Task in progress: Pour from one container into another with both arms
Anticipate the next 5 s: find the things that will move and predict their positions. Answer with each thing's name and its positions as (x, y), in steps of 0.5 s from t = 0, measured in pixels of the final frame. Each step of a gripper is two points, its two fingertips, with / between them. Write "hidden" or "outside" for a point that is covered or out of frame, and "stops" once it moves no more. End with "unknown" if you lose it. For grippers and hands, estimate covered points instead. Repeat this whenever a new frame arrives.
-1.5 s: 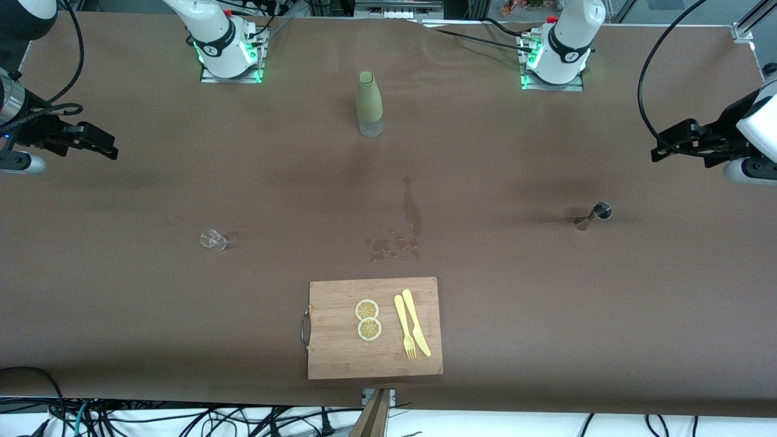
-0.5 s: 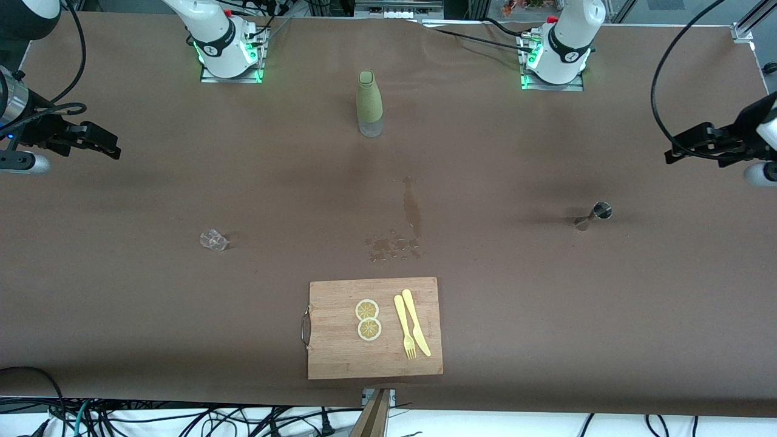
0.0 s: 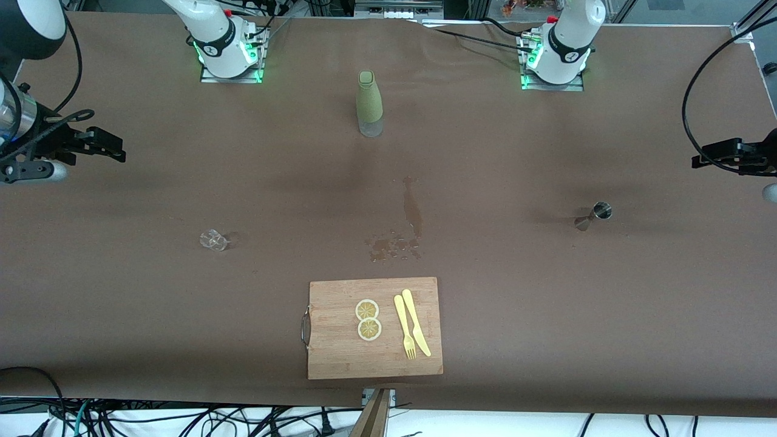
small clear glass cup: (214, 240) (214, 240) (214, 240) (214, 240) (214, 240) (214, 240) (214, 240) (214, 240) (214, 239) (222, 249) (265, 253)
robot's left gripper: (695, 162)/(739, 168) (693, 168)/(713, 191) (666, 171)/(667, 203) (636, 184)/(638, 217) (612, 191)/(617, 222) (595, 196)/(599, 227) (591, 197)/(594, 227) (589, 198)/(592, 228) (586, 203)/(588, 224) (587, 204)/(589, 222) (586, 213)/(587, 220)
robot's right gripper: (75, 161)/(121, 158) (87, 180)/(125, 166) (96, 210)/(120, 183) (135, 235)/(144, 202) (174, 258)/(180, 225) (204, 259)/(208, 228) (222, 255)/(224, 225) (229, 249)/(230, 231) (231, 242)/(232, 237) (239, 248)/(239, 244) (291, 249)/(291, 245)

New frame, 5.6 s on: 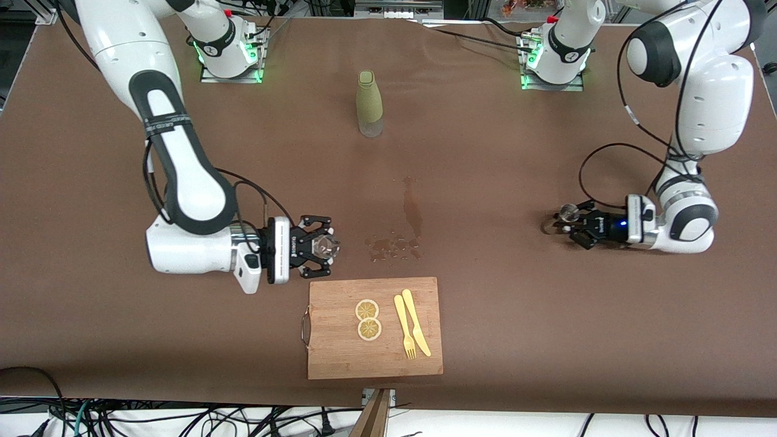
small clear glass cup: (327, 249) (346, 252) (346, 252) (345, 249) (355, 236) (353, 228) (356, 223) (360, 223) (362, 222) stops
metal jigger: (560, 220) (495, 234) (430, 236) (398, 238) (379, 238) (370, 237) stops
robot's left gripper: (558, 217)/(557, 224) (491, 231)/(490, 239) (428, 233)/(427, 240) (397, 235)/(396, 243) (377, 234)/(377, 242) (369, 234)/(369, 242) (365, 234)/(365, 241) stops
robot's right gripper: (343, 249)/(344, 244) (364, 256)/(364, 251) (359, 259)/(360, 254) (359, 255)/(360, 250) (363, 244)/(364, 239) (353, 238)/(354, 233) (349, 234)/(349, 229) (348, 233)/(349, 228) (344, 235)/(345, 231) stops

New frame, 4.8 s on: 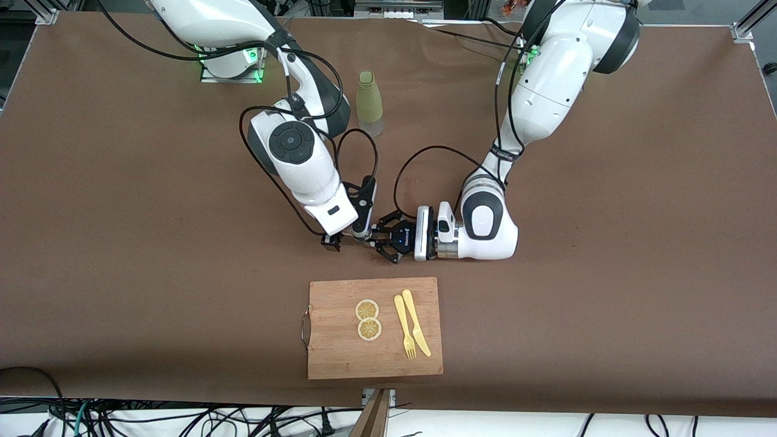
small clear glass cup: (365, 221) (368, 220) (365, 221) (349, 222) (300, 243) (248, 250) (213, 255) (209, 249) stops
metal jigger: (365, 235) (365, 235) (365, 236) (373, 240) (422, 256) (507, 262) (568, 246) (578, 232) (586, 221) stops
robot's left gripper: (362, 232)/(362, 240) (363, 233)/(362, 241) (363, 233)/(362, 241) (368, 238)/(367, 245) (413, 256)/(413, 263) (505, 264)/(505, 271) (569, 243)/(569, 251) (585, 223)/(586, 230) (581, 219)/(581, 226) (579, 218)/(579, 225) (590, 209)/(591, 235)
robot's right gripper: (342, 237)/(343, 232) (343, 236)/(344, 232) (344, 235)/(346, 230) (344, 234)/(346, 229) (310, 251)/(312, 246) (260, 257)/(261, 252) (229, 261)/(229, 256) (225, 252)/(226, 248) (222, 255)/(224, 238) (205, 261)/(210, 230) (167, 251)/(170, 218)

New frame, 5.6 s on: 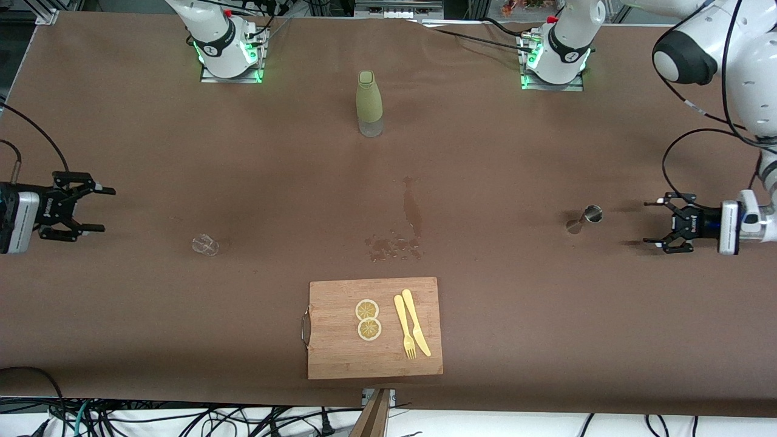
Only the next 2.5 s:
robot's left gripper: (646, 206)/(645, 239) (669, 206)/(671, 235) (683, 210)/(703, 239) (711, 214)/(752, 242) (689, 182)/(741, 192) (661, 167)/(708, 169)
robot's right gripper: (104, 226)/(114, 193) (74, 191)/(99, 162) (61, 152)/(105, 142) (58, 141)/(102, 144) (48, 142)/(94, 146) (48, 141)/(93, 146)

